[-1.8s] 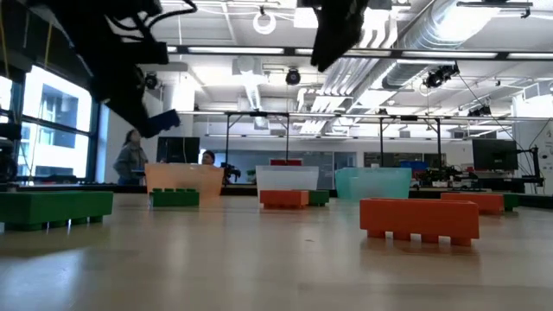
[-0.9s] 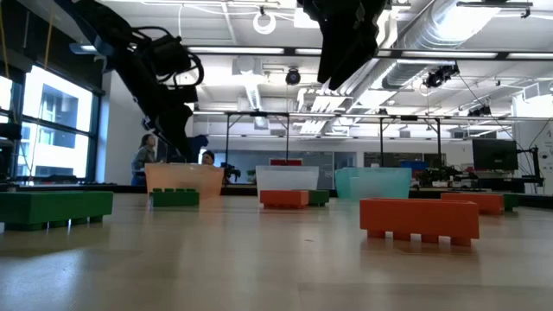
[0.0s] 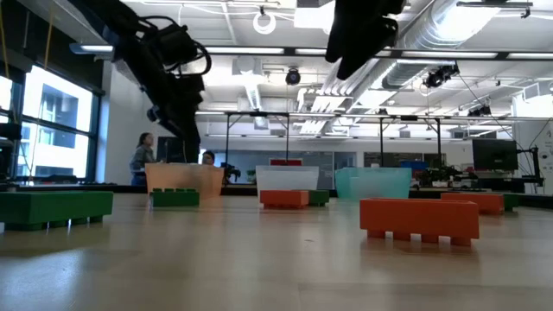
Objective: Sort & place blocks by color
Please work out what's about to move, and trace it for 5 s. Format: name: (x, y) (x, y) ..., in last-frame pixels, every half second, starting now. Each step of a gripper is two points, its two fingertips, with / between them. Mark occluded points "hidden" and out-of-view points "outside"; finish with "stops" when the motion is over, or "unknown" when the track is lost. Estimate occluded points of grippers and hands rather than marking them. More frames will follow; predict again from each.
red brick: (419, 220) (419, 220) (419, 220) (420, 218) (425, 210) (422, 207) (387, 180) (353, 153) (341, 125) (365, 95) (370, 102)
robot's left gripper: (188, 138)/(196, 139) (179, 122)/(186, 122) (182, 119)/(188, 119) (182, 120)/(188, 119) (181, 120)/(188, 119) (181, 120)/(187, 120) (180, 121)/(187, 120) (176, 123)/(182, 123) (176, 123)/(182, 123) (172, 126)/(178, 126) (172, 126)/(179, 125)
robot's right gripper: (332, 62)/(342, 78) (365, 78)/(363, 97) (426, 144)/(406, 154) (417, 191)/(404, 188) (420, 222)/(407, 212) (421, 227)/(416, 225) (339, 168)/(337, 167) (315, 142)/(314, 140) (347, 123)/(347, 120) (367, 104)/(369, 101) (366, 109)/(369, 108)

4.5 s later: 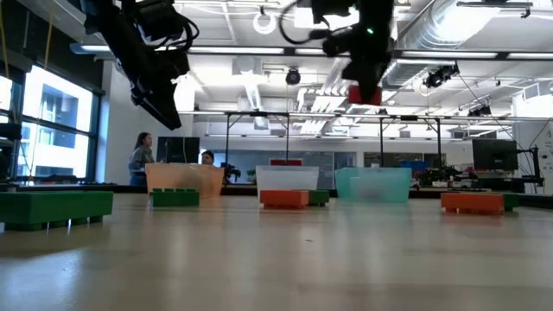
red brick: (365, 95) (370, 102) (368, 137) (370, 171) (372, 187) stops
robot's left gripper: (172, 126)/(178, 126) (172, 126)/(179, 125) (177, 124)/(183, 122) (180, 122)/(185, 117) (166, 123)/(164, 116) (122, 114)/(104, 96) (58, 100)/(25, 70) outside outside outside (30, 153)/(18, 151)
robot's right gripper: (367, 104)/(369, 101) (366, 109)/(369, 108) (361, 144)/(365, 145) (368, 174)/(373, 173) (365, 173)/(375, 172) (340, 140)/(351, 140) (336, 128)/(346, 127) (336, 128)/(346, 127) (335, 128)/(345, 127) stops

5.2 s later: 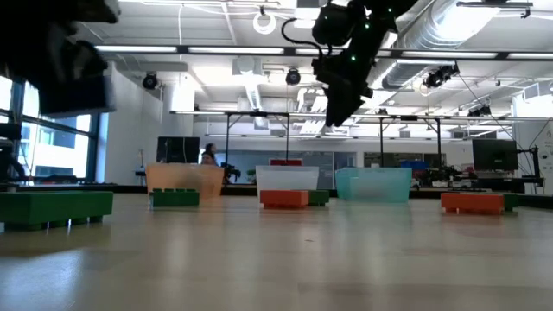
blue brick: (76, 97) (156, 103) (174, 128) (186, 150) (186, 166) (187, 181) hidden hidden hidden hidden hidden
robot's left gripper: (92, 122)/(86, 121) (157, 112)/(156, 113) (174, 127)/(175, 128) (179, 151)/(181, 153) (177, 153)/(183, 155) (184, 139)/(188, 141) (189, 117)/(192, 117) stops
robot's right gripper: (327, 126)/(335, 127) (319, 117)/(328, 120) (339, 114)/(349, 118) (376, 135)/(387, 135) (401, 136)/(409, 131) (448, 142)/(452, 131) (475, 160)/(473, 155) (488, 163)/(475, 163) (494, 173)/(479, 171) (505, 196)/(488, 190) (491, 205)/(477, 200)

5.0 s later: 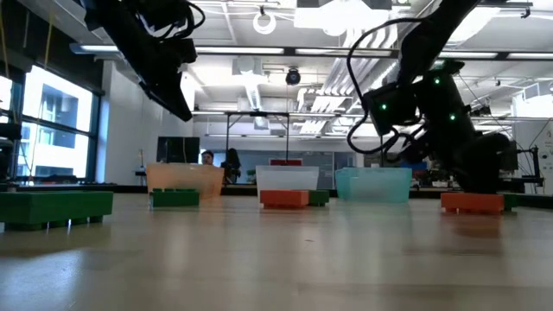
green brick: (493, 202) (494, 202) (459, 176) (352, 142) (294, 125) (285, 137) (285, 160) (286, 179) stops
robot's left gripper: (187, 118)/(190, 118) (187, 118)/(190, 118) (187, 118)/(190, 118) (187, 118)/(190, 118) (187, 118)/(191, 117) (187, 118)/(191, 117) (187, 118)/(191, 117) (184, 120)/(188, 119) (177, 123)/(183, 114) (159, 116)/(168, 100) (118, 112)/(130, 89)
robot's right gripper: (491, 205)/(477, 200) (490, 207)/(484, 205) (457, 179)/(453, 177) (326, 141)/(329, 141) (280, 109)/(286, 111) (279, 149)/(285, 150) (275, 152)/(291, 154) (271, 128)/(284, 131) (285, 103)/(298, 101) (298, 100)/(311, 96) (306, 106)/(318, 101)

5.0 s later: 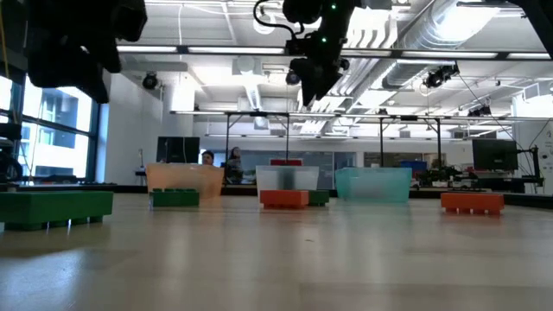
robot's left gripper: (118, 112)/(130, 89) (77, 110)/(91, 67) (84, 35)/outside (82, 29)/outside outside (61, 25)/outside (32, 111)/(41, 88) outside outside outside outside

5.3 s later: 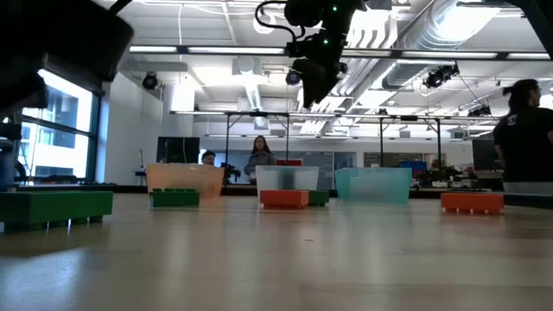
blue brick: (3, 168) (117, 112) (169, 107) (179, 137) (188, 164) (189, 177) (189, 181) hidden hidden hidden hidden
robot's left gripper: (7, 212)/(0, 215) (147, 106)/(153, 106) (186, 101)/(191, 103) (195, 132)/(199, 132) (189, 160)/(194, 161) (189, 161)/(197, 163) (184, 151)/(191, 152) (179, 123)/(183, 123) (151, 115)/(155, 112) (148, 110)/(151, 107) (148, 110)/(151, 107)
robot's right gripper: (306, 108)/(317, 104) (316, 110)/(324, 104) (326, 113)/(334, 107) (354, 136)/(361, 131) (338, 137)/(350, 134) (316, 133)/(334, 131) (313, 132)/(331, 133) (308, 135)/(326, 138) (302, 163)/(322, 163) (301, 188)/(321, 185) (302, 206)/(320, 202)

